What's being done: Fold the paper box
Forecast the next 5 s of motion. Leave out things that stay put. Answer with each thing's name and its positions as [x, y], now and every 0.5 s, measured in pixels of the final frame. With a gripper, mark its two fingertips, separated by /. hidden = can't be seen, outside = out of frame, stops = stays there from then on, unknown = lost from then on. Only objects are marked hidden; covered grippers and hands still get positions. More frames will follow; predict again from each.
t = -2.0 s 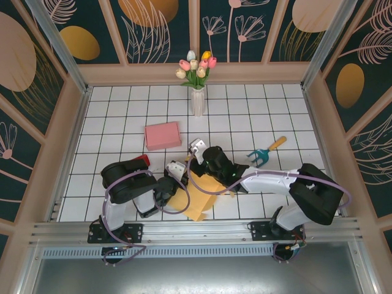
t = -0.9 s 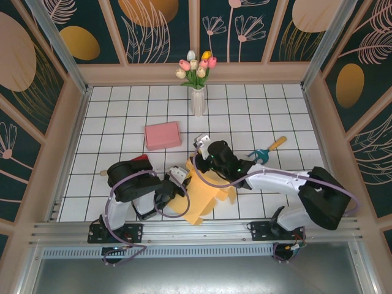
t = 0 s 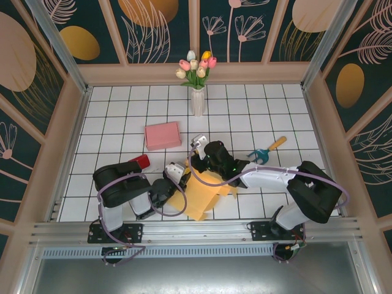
yellow paper box: [200, 188] [200, 187] [198, 183] [198, 180] [197, 179] [197, 179] [199, 178] [201, 177] [199, 177] [197, 178] [194, 177]
robot's left gripper: [187, 165]/[190, 167] [189, 163]/[189, 164] [186, 162]/[187, 163] [182, 161]/[183, 161] [181, 160]/[182, 160] [181, 160]/[182, 160] [182, 160]/[182, 160] [183, 160]/[183, 160] [184, 160]/[184, 160] [182, 160]/[183, 160] [176, 160]/[176, 160]
robot's right gripper: [190, 156]/[195, 152] [190, 156]/[196, 152] [210, 153]/[219, 151] [214, 160]/[224, 161] [206, 162]/[215, 163] [207, 162]/[214, 163] [219, 174]/[227, 174] [224, 171]/[233, 172] [210, 172]/[219, 171] [207, 174]/[215, 173] [211, 167]/[221, 163]

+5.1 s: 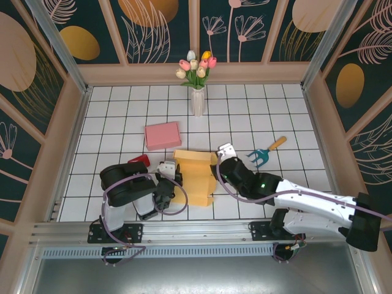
robot's right gripper: [215, 163]/[225, 158] [233, 148]/[240, 136] [235, 171]/[236, 158] [229, 167]/[230, 155] [221, 170]/[222, 157] [216, 168]/[218, 156] [211, 168]/[215, 155] [210, 169]/[214, 158] [211, 170]/[216, 157] [212, 175]/[216, 162] [212, 177]/[215, 164]

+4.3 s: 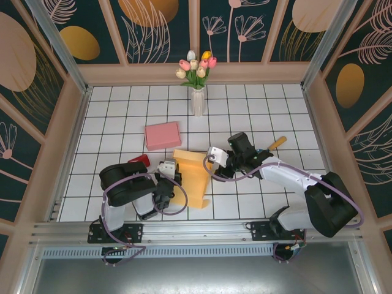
robot's right gripper: [212, 173]/[216, 160] [212, 177]/[215, 163] [210, 176]/[214, 163] [211, 168]/[218, 156] [208, 161]/[215, 151] [210, 164]/[217, 152] [225, 164]/[231, 146] [231, 172]/[233, 155] [225, 167]/[229, 151] [221, 164]/[226, 148] [221, 158]/[228, 144]

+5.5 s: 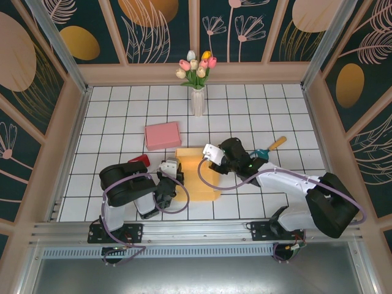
yellow paper box: [197, 174] [199, 173] [203, 172] [207, 172] [204, 170] [203, 171] [204, 173] [192, 169] [191, 168] [193, 162] [194, 160]
robot's left gripper: [177, 160]/[178, 160] [178, 160]/[179, 160] [180, 158]/[181, 158] [184, 159]/[184, 159] [180, 159]/[181, 159] [182, 158]/[182, 158] [194, 150]/[195, 150] [199, 139]/[199, 139] [204, 154]/[204, 154] [206, 155]/[206, 156] [208, 152]/[207, 155]
robot's right gripper: [211, 162]/[216, 151] [209, 161]/[216, 153] [215, 154]/[218, 152] [222, 152]/[225, 152] [214, 154]/[225, 152] [219, 155]/[229, 152] [241, 144]/[259, 142] [248, 151]/[264, 149] stops

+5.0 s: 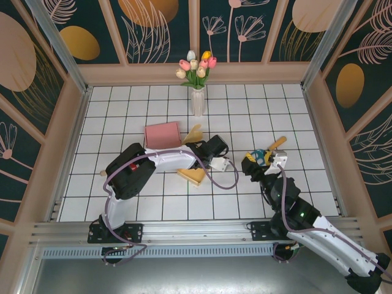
yellow paper box: [194, 160] [194, 161] [195, 161] [194, 161] [194, 161] [192, 161] [180, 160] [182, 161] [186, 164] [188, 166] [189, 168]
robot's left gripper: [208, 152]/[207, 155] [212, 143]/[210, 150] [205, 112]/[213, 121] [180, 127]/[193, 134] [186, 136]/[194, 140] [189, 140]/[190, 140] [186, 143]/[187, 143] [181, 152]/[181, 153] [185, 154]/[185, 155] [186, 157]/[186, 158] [189, 160]/[189, 161]
robot's right gripper: [247, 153]/[264, 152] [247, 153]/[263, 152] [246, 153]/[263, 152] [243, 154]/[259, 152] [241, 155]/[258, 152] [239, 155]/[256, 152] [222, 145]/[241, 133] [218, 150]/[225, 133] [210, 161]/[212, 145] [207, 164]/[207, 147] [208, 164]/[208, 148]

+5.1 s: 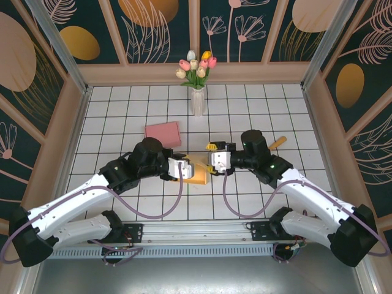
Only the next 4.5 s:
yellow paper box: [189, 168] [192, 170] [196, 165] [199, 160] [199, 160] [200, 163] [201, 164] stops
robot's left gripper: [189, 160]/[189, 161] [191, 165]/[191, 165] [192, 162]/[192, 166] [166, 115]/[175, 122] [149, 114]/[170, 111] [171, 135]/[184, 131] [181, 145]/[191, 140] [187, 145]/[194, 141] [184, 153]/[190, 150] [182, 157]/[188, 154]
robot's right gripper: [206, 166]/[206, 149] [202, 169]/[201, 160] [202, 164]/[202, 164] [214, 152]/[214, 152] [213, 153]/[213, 153] [215, 157]/[215, 157] [216, 158]/[216, 158] [217, 160]/[217, 159] [217, 167]/[218, 162] [215, 168]/[217, 159]

